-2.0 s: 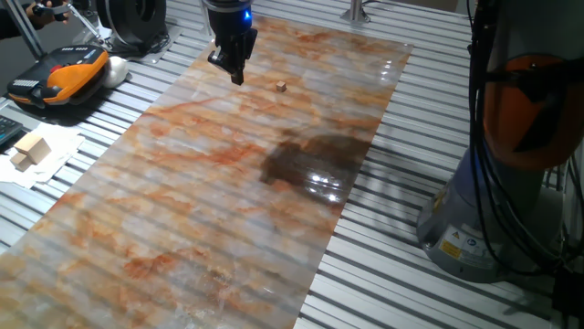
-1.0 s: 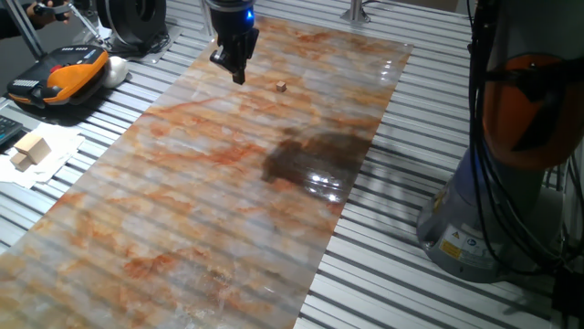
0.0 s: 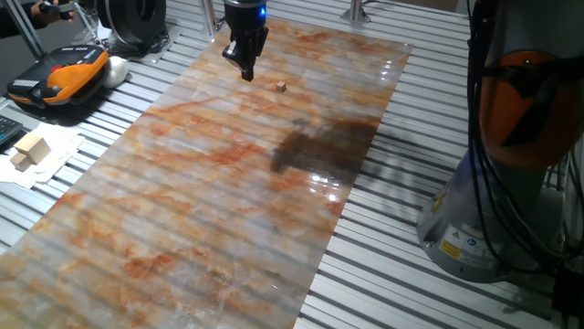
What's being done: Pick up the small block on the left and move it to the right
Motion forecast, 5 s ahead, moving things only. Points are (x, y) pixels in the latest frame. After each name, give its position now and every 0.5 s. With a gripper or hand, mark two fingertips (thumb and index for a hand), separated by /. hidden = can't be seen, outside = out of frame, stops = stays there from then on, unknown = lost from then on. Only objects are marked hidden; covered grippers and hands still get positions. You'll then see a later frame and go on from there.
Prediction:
operator's hand: (66, 8)/(71, 18) (68, 7)/(74, 16) (70, 7)/(75, 15) (71, 6)/(77, 14) (72, 5)/(79, 13) (73, 4)/(80, 11) (71, 3)/(80, 10) (73, 2)/(83, 10) (76, 2)/(87, 9) (78, 2)/(90, 10) (79, 4)/(92, 12)
gripper: (248, 78)/(248, 78) (252, 75)/(252, 75) (253, 73)/(253, 73) (256, 70)/(256, 70) (258, 67)/(258, 67) (261, 61)/(261, 61) (267, 59)/(267, 59) (272, 57)/(272, 57) (275, 54)/(275, 54) stops

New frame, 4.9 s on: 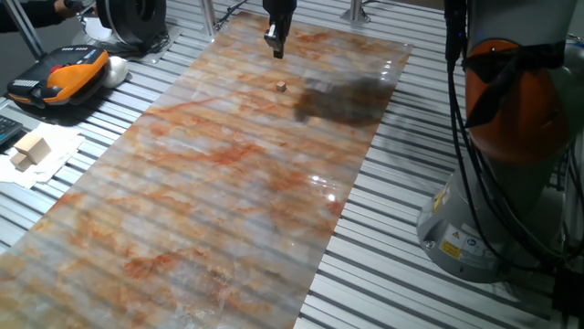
operator's hand: (78, 4)/(92, 12) (79, 5)/(93, 13) (79, 5)/(93, 13) (79, 5)/(93, 13) (79, 5)/(93, 12) (78, 5)/(92, 12) (77, 2)/(89, 8) (70, 0)/(78, 5) outside outside outside

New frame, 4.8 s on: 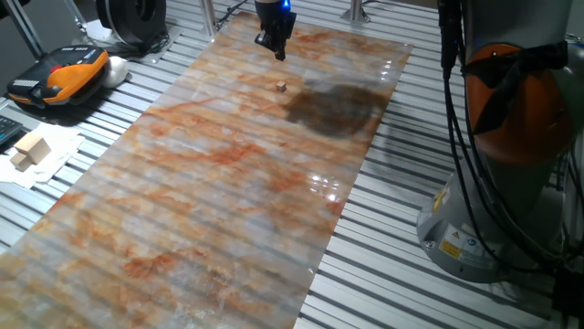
gripper: (280, 58)/(280, 58) (280, 58)/(280, 58) (280, 57)/(280, 57) (281, 55)/(281, 55) (282, 55)/(282, 55) (282, 58)/(282, 58) (282, 65)/(282, 65) (282, 67)/(282, 67) (281, 70)/(283, 69) (279, 74)/(285, 68) (279, 78)/(286, 74)

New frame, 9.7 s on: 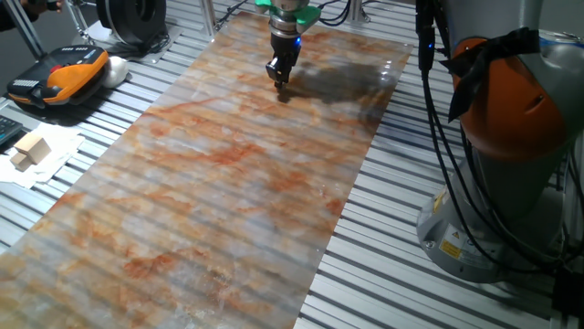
small wooden cube: (281, 87) (281, 87) (281, 87) (281, 87) (281, 87) (281, 87) (281, 86) (282, 85) (279, 89) (274, 88) (266, 79)
operator's hand: (51, 5)/(60, 9) (51, 5)/(61, 10) (51, 6)/(61, 11) (51, 7)/(61, 12) (51, 7)/(61, 12) (51, 7)/(61, 12) (51, 6)/(61, 11) (50, 5)/(60, 9) (47, 6)/(56, 11) (42, 4)/(51, 9) (37, 0)/(46, 4)
gripper: (278, 87)/(283, 82) (278, 88)/(283, 83) (278, 88)/(283, 83) (278, 89)/(284, 84) (278, 89)/(284, 84) (279, 88)/(283, 85) (280, 88)/(283, 85) (279, 86)/(283, 82) (277, 93)/(280, 89) (272, 90)/(276, 87) (263, 80)/(268, 77)

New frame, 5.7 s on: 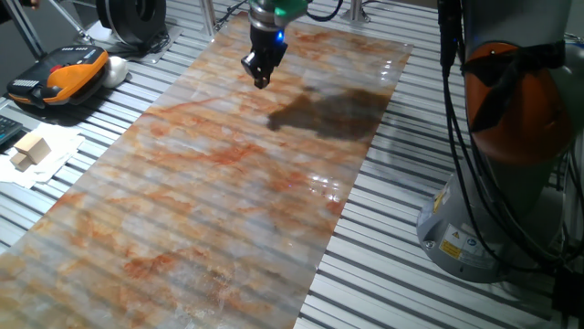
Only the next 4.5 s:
small wooden cube: (261, 84) (264, 96) (266, 100) stops
operator's hand: (27, 0)/(36, 3) (29, 6)/(39, 12) (32, 8)/(42, 13) (33, 8)/(42, 14) (32, 4)/(41, 8) outside outside outside outside outside
gripper: (259, 85)/(264, 82) (261, 97)/(267, 94) (264, 102)/(269, 99) stops

